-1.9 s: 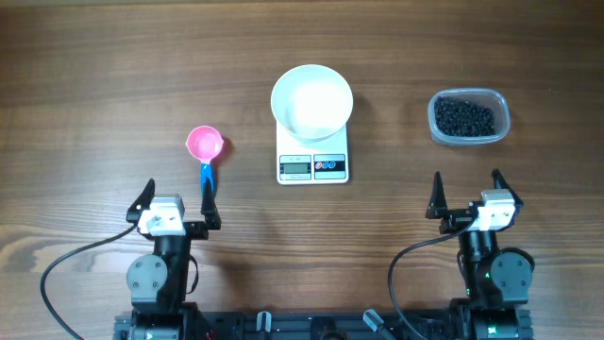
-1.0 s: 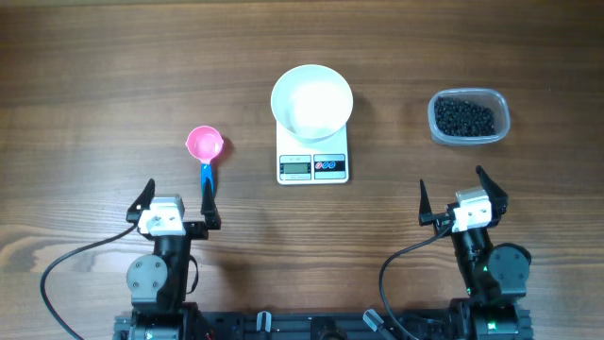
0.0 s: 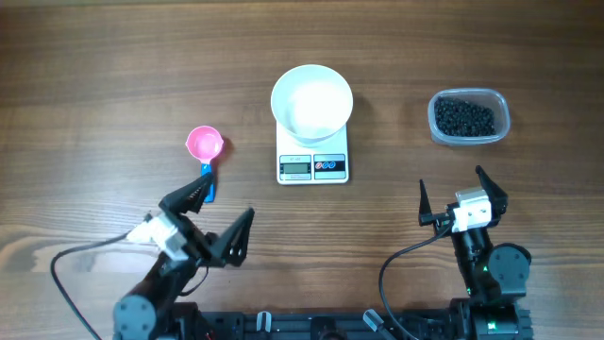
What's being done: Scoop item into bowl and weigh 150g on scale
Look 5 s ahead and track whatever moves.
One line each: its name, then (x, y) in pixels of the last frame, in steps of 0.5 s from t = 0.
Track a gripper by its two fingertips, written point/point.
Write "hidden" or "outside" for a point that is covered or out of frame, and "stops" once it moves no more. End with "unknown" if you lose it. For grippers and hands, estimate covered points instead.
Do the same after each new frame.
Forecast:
pink scoop with blue handle: (206, 156) (206, 156) (206, 156) (206, 156) (206, 156) (206, 156) (206, 156) (206, 156) (207, 156) (212, 156) (218, 153)
left gripper: (211, 174)/(252, 209) (157, 180)/(218, 195) (191, 159)/(218, 165) (188, 145)/(206, 166) (194, 142)/(208, 165) (204, 145)/(215, 168) (210, 148)/(222, 167) (211, 151)/(222, 166) (209, 159)/(216, 166) (214, 161)/(220, 166) (224, 160)/(228, 165)

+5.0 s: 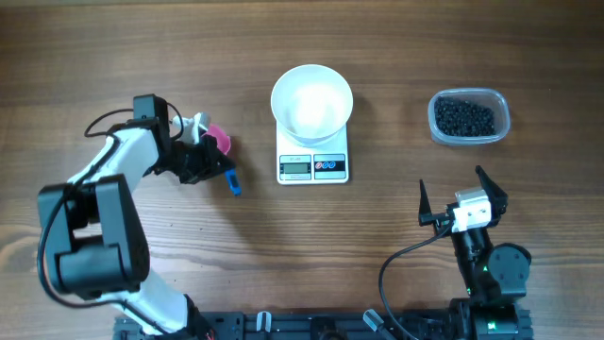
pink scoop with blue handle: (218, 153) (219, 115) (215, 114) (219, 112) (232, 104) (261, 89) (295, 74) (325, 72) (348, 73) (361, 74) (367, 78)
left gripper: (224, 160)/(228, 165) (232, 128)/(236, 134) (231, 128)/(235, 133) (237, 125)/(241, 131) (251, 118)/(255, 124) (281, 103)/(284, 109) (318, 86)/(322, 92) (354, 79)/(357, 87) (377, 79)/(381, 86) (389, 80)/(393, 87) (394, 84)/(398, 91)
right gripper: (422, 179)/(478, 166) (414, 182)/(470, 161) (404, 193)/(462, 161) (394, 185)/(452, 146) (386, 204)/(419, 142) (398, 167)/(414, 132) (405, 129)/(418, 113) (399, 130)/(412, 112) stops

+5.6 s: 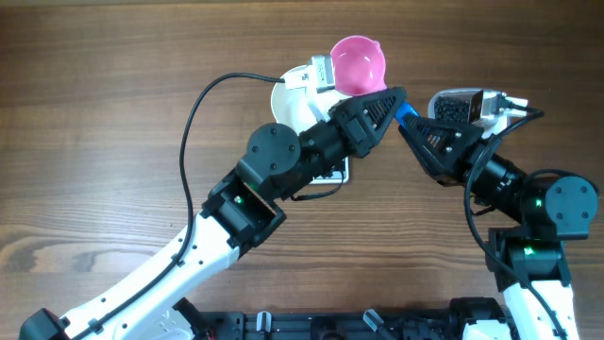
pink scoop with blue handle: (374, 82) (374, 82) (374, 82) (377, 78) (380, 74) (390, 72) (426, 79) (456, 86) (461, 89) (473, 92) (475, 93)
left gripper: (400, 89)/(404, 95) (400, 89)/(404, 95) (400, 89)/(404, 95) (399, 91)/(408, 95) (398, 94)/(413, 95) (390, 99)/(407, 102) (352, 116)/(364, 138) (320, 131)/(326, 168) (316, 141)/(317, 174) (323, 157)/(323, 179) (331, 166)/(331, 176)
right gripper: (399, 125)/(407, 115) (403, 119)/(410, 112) (403, 119)/(410, 112) (406, 116)/(412, 110) (409, 113)/(415, 107) (417, 110)/(423, 104) (447, 108)/(452, 101) (470, 106)/(476, 98) (474, 107)/(479, 99) (483, 108)/(489, 101) (484, 108)/(490, 101)

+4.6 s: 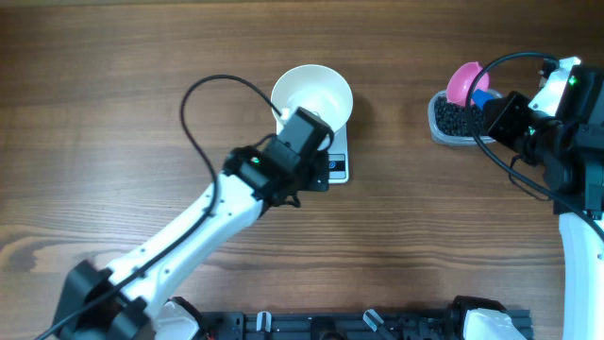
left gripper: (324, 159)/(324, 179) (333, 167)/(332, 176) (332, 167)/(331, 173) stops

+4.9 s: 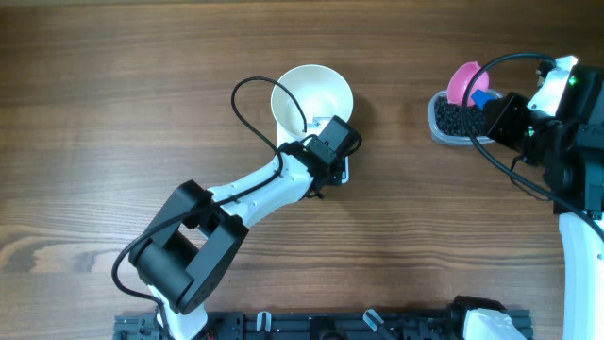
pink scoop with blue handle: (475, 93) (475, 93) (475, 93) (484, 61) (491, 38) (499, 17) (518, 4) (526, 2) (525, 2) (523, 5) (518, 19)
left gripper: (333, 165)/(332, 170) (335, 167)/(334, 173) (321, 165)/(320, 176) (263, 153)/(266, 172) (259, 146)/(264, 168) stops
right gripper: (484, 108)/(490, 101) (484, 108)/(490, 101) (484, 108)/(490, 101) (492, 81)/(500, 75) (498, 61)/(506, 56) (504, 44)/(514, 38) (520, 21)/(531, 17) (527, 18)/(538, 14) (528, 22)/(539, 19) (528, 29)/(538, 26) (521, 42)/(530, 38)

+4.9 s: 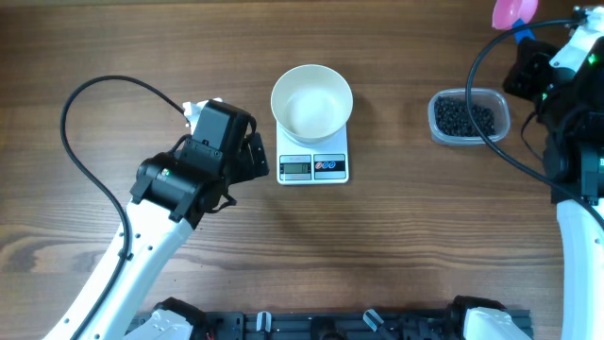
pink scoop with blue handle: (518, 19) (516, 21) (510, 22) (511, 30) (512, 37) (513, 45) (506, 73) (499, 101) (489, 111) (479, 113) (471, 114)
left gripper: (259, 146)/(264, 168) (265, 142)/(270, 170) (287, 157)/(280, 192) (289, 156)/(282, 191) stops
right gripper: (521, 42)/(530, 38) (519, 43)/(528, 40) (513, 44)/(523, 41) (514, 51)/(523, 47) (515, 58)/(524, 54) (516, 64)/(525, 60) (511, 87)/(517, 82) (506, 110)/(510, 103) (496, 117)/(499, 110) (486, 120)/(488, 113) (478, 121)/(480, 115)

